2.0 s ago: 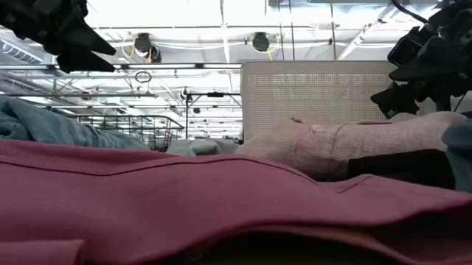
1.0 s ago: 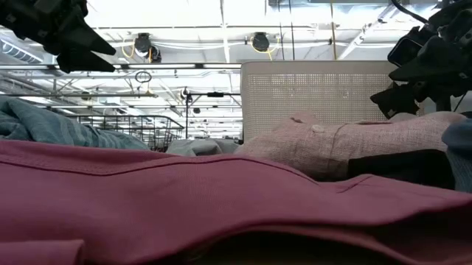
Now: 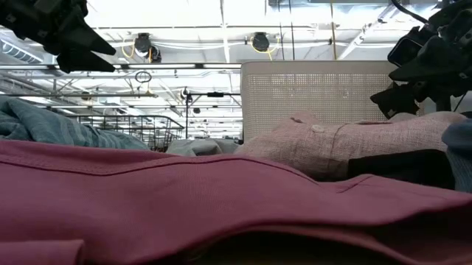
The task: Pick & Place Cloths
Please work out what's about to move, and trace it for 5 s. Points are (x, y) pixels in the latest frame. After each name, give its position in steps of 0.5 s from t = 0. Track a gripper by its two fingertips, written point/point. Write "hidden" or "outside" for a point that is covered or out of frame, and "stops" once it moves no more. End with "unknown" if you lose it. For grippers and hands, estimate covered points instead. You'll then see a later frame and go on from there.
robot's left gripper: (117, 70)/(117, 53) (117, 70)/(117, 53) (117, 70)/(117, 53) (120, 65)/(121, 49) (130, 23)/outside (130, 19)/outside (145, 14)/outside (163, 16)/outside (159, 58)/(170, 24) (157, 101)/(171, 75) (154, 103)/(164, 76)
robot's right gripper: (385, 82)/(371, 101) (384, 78)/(370, 98) (382, 74)/(369, 95) (379, 60)/(367, 84) stops

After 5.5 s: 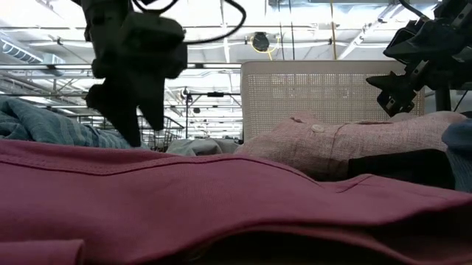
blue-grey sock: hidden hidden hidden hidden (162, 82) (196, 7) hidden hidden hidden hidden hidden
robot's left gripper: (140, 148)/(161, 132) (138, 181)/(160, 180) (142, 192)/(152, 194) (138, 172)/(139, 172) (154, 49)/(154, 48) outside outside outside outside outside outside
robot's right gripper: (380, 61)/(367, 84) (380, 61)/(366, 84) (379, 61)/(366, 84) (379, 61)/(366, 84) (379, 61)/(366, 84) (379, 61)/(366, 84) (379, 61)/(366, 84) (369, 66)/(359, 87) stops

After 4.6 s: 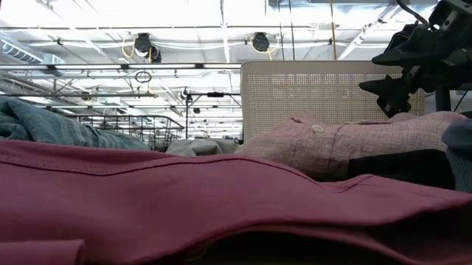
robot's right gripper: (370, 67)/(360, 88) (370, 67)/(360, 88) (370, 67)/(360, 88) (370, 67)/(360, 88) (370, 67)/(360, 88) (370, 66)/(360, 87) (369, 65)/(360, 87) (368, 64)/(361, 88) (368, 50)/(359, 75) (387, 23)/(376, 50) (448, 36)/(444, 60)

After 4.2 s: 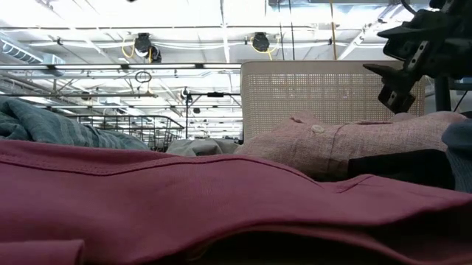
robot's left gripper: outside outside outside (199, 2)/outside (171, 2)/outside (141, 10)/outside stops
robot's right gripper: (374, 35)/(363, 62) (412, 28)/(403, 55) outside outside outside outside outside outside outside outside outside

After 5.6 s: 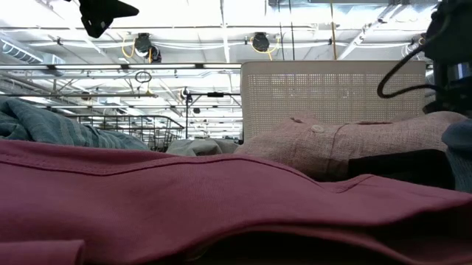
teal green sock: hidden hidden hidden (457, 53) hidden hidden hidden hidden (271, 1) stops
robot's left gripper: (138, 10)/outside (138, 10)/outside (138, 10)/outside outside outside outside outside outside outside outside outside

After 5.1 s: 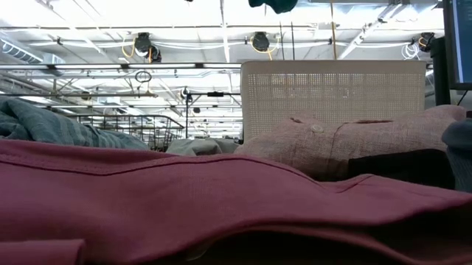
teal green sock: (274, 2) (275, 2) (275, 2) (276, 2) (271, 3) (243, 6) (205, 8) hidden hidden hidden hidden
robot's right gripper: outside outside outside outside outside outside outside/(264, 5) stops

